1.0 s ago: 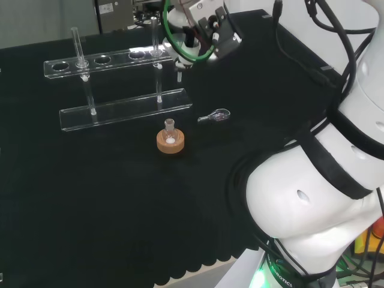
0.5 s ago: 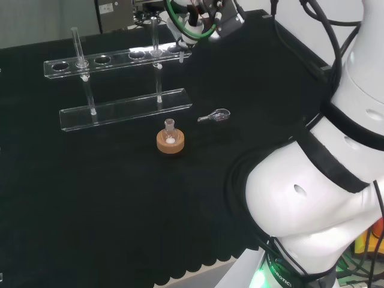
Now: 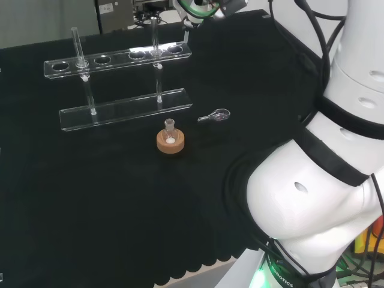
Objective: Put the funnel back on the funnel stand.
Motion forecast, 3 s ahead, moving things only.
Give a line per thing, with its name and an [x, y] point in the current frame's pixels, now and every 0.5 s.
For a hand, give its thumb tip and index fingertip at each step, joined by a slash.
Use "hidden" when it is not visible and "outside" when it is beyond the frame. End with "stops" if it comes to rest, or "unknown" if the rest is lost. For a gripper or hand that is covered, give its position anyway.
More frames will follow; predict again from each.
translucent plastic funnel: [188, 18] [182, 14] [180, 18] [178, 23] [178, 27] [177, 39] [176, 47]
five-fingered robot hand: [189, 25]/[182, 19] [183, 20]/[176, 15] [180, 25]/[174, 19] [178, 30]/[172, 23] [178, 33]/[172, 26] [178, 38]/[171, 23] [176, 44]/[171, 19]

